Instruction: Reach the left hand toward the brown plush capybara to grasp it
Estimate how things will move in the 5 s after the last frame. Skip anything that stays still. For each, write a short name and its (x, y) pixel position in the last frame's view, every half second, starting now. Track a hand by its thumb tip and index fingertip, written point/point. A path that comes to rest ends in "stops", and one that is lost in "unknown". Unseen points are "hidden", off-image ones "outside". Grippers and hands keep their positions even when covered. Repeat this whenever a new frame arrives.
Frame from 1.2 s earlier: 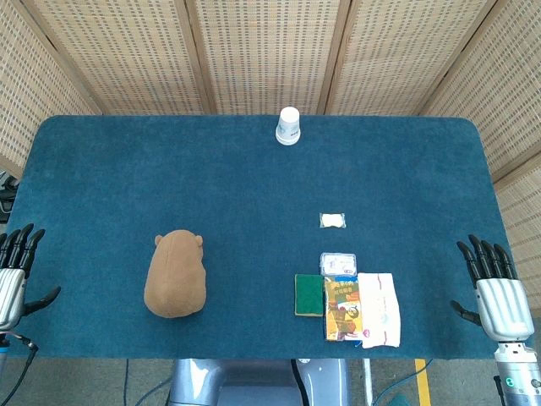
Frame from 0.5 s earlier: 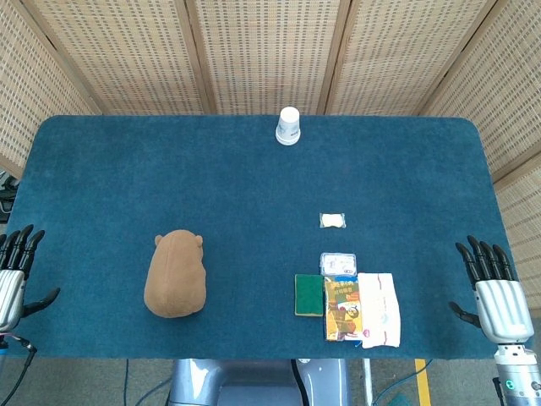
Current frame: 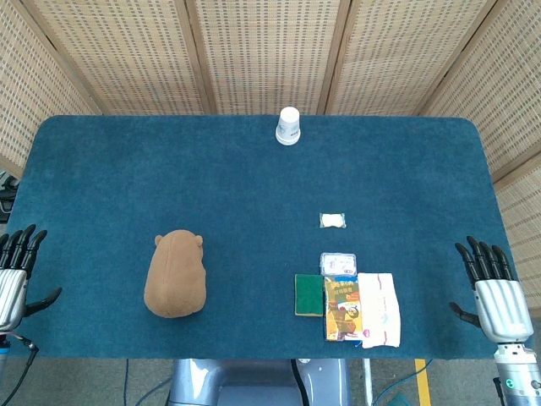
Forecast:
left robot hand: (61, 289)/(46, 232) (65, 273)/(56, 222) (76, 241)/(77, 221) (113, 229)/(114, 215) (134, 236)/(135, 223) (148, 241)/(149, 229) (157, 242)/(157, 231) (160, 241)/(161, 233) (161, 241)/(163, 236) stops

